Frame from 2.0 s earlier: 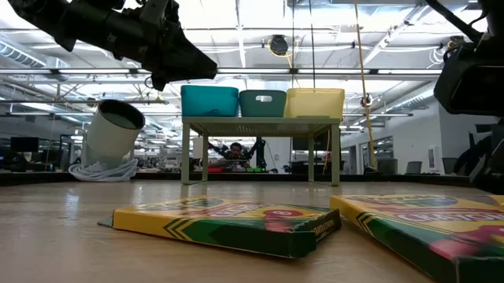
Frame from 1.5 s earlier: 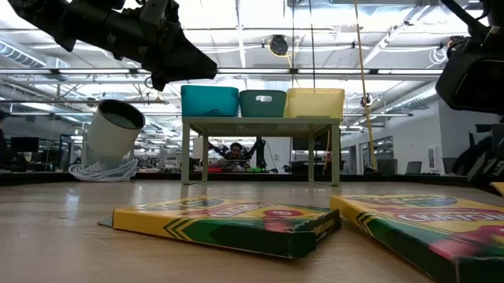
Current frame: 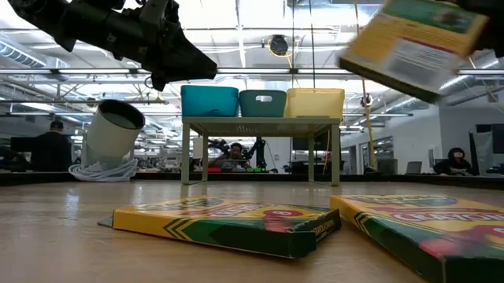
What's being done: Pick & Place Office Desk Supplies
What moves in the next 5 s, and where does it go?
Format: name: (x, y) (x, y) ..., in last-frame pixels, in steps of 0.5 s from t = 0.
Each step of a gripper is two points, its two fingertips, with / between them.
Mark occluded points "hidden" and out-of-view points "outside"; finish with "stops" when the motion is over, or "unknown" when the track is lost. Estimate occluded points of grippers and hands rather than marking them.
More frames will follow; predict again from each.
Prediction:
yellow and green crayon box: (413, 47) (347, 21) (310, 17) (317, 48) (304, 83) (306, 89) (307, 91) (307, 96) hidden hidden hidden
robot's right gripper: (449, 10)/(449, 10) outside (330, 28)/(330, 28) (314, 39)/(314, 39) (315, 71)/(315, 71) (316, 79)/(316, 79) (315, 82)/(315, 82) (315, 84)/(316, 83) (311, 83)/(313, 81) (311, 61)/(314, 60) (313, 77)/(317, 81)

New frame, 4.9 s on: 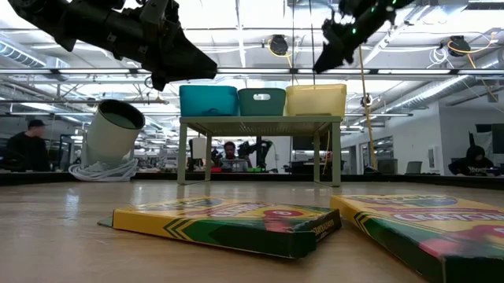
robot's right gripper: (314, 69)/(318, 72) (313, 89)/(315, 92) (314, 94)/(315, 95) (312, 96)/(313, 97) (311, 89)/(311, 89) (312, 75)/(312, 75) (313, 89)/(313, 89) (315, 78)/(315, 78) (311, 81)/(311, 81) (317, 86)/(317, 86) (317, 86)/(317, 86)

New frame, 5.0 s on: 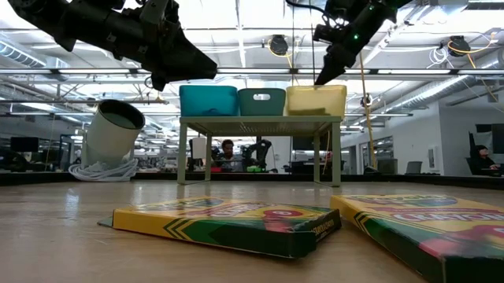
yellow and green crayon box: (230, 223) (230, 223) (230, 223) (230, 223) (230, 223) (230, 223) (230, 223) (232, 224) (234, 227) (234, 232) (234, 233)
robot's left gripper: (215, 73)/(217, 65) (215, 73)/(217, 65) (215, 73)/(217, 65) (215, 73)/(217, 65) (217, 66)/(220, 55) (163, 77)/(164, 55) (129, 182)/(139, 125) (171, 212)/(185, 168) (174, 210)/(185, 171) (169, 214)/(175, 188) (229, 177)/(230, 171)
robot's right gripper: (317, 86)/(317, 86) (312, 68)/(313, 69) outside outside/(341, 11) (373, 5)/(353, 21) (372, 6)/(353, 21) (372, 6)/(352, 21) (371, 6)/(352, 22) (371, 6)/(352, 21) (371, 6)/(352, 21) (373, 2)/(353, 18)

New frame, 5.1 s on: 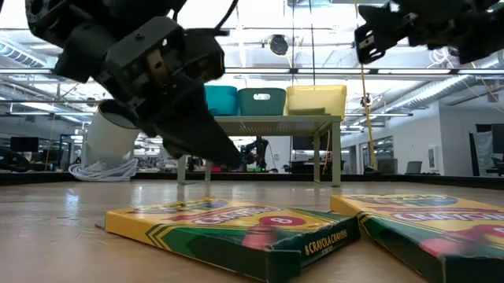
yellow and green crayon box: (234, 233) (234, 233) (227, 233) (111, 216) (83, 212) stops
yellow and green crayon box: (435, 230) (435, 230) (428, 230) (314, 203) (286, 197) stops
dark elastic bands: hidden hidden hidden (353, 195) (352, 201) (351, 201) (340, 175) (309, 64) (293, 35) (298, 34) (295, 31)
robot's left gripper: (240, 160)/(240, 158) outside outside outside outside outside outside (254, 4)/outside (271, 38)/(281, 15) (297, 25)/outside (306, 17)/(311, 3)
robot's right gripper: outside/(359, 11) (405, 47)/(376, 61) outside/(460, 197) (318, 166)/(302, 163) (384, 164)/(360, 161) (375, 221)/(354, 215) (353, 179)/(353, 179) (312, 43)/(312, 43) (293, 23)/(293, 23) (293, 17)/(293, 17) (293, 7)/(293, 7)

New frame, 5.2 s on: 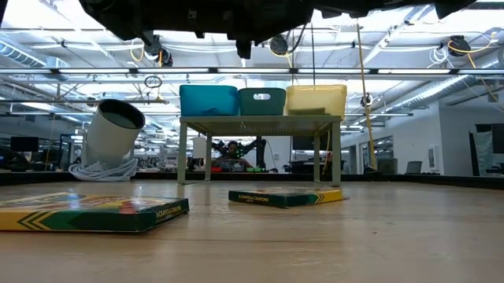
dark elastic bands: (292, 30) (278, 20) (238, 20) (211, 44) hidden hidden hidden hidden hidden hidden hidden
robot's left gripper: (308, 13)/(310, 7) (301, 4)/(301, 3) (242, 8)/(242, 7) (225, 65)/(225, 64) (223, 79)/(226, 77) (220, 81)/(232, 71) (212, 27)/(209, 4) (222, 65)/(212, 34) (236, 130)/(232, 97) (244, 199)/(248, 161) (271, 197)/(278, 169)
robot's right gripper: outside outside (359, 3)/(349, 18) (364, 4)/(354, 18) (364, 7)/(354, 21) (364, 8)/(354, 22) (364, 12)/(354, 26) (347, 51)/(337, 62) (356, 163)/(343, 166) (359, 181)/(345, 183) (352, 208)/(341, 205)

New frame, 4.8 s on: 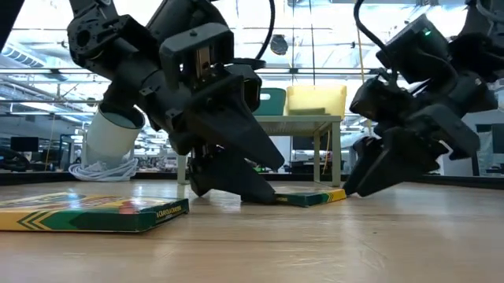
yellow and green crayon box: (295, 197) (295, 194) (295, 193) (297, 156) (298, 120) (299, 83) (304, 78) (310, 72) (313, 69) hidden hidden
robot's left gripper: (273, 193)/(279, 160) (270, 198)/(277, 173) (270, 198)/(276, 176) (271, 196)/(273, 173) (272, 189)/(273, 161) (274, 186)/(274, 157) (279, 183)/(280, 159) stops
robot's right gripper: (358, 198)/(346, 196) (341, 204)/(329, 204) (338, 205)/(331, 204) (331, 196)/(330, 196) (330, 142)/(330, 142) (327, 80)/(327, 80) (329, 26)/(329, 26) (330, 39)/(330, 39) (328, 68)/(328, 68) (329, 75)/(329, 75) (321, 73)/(321, 69)

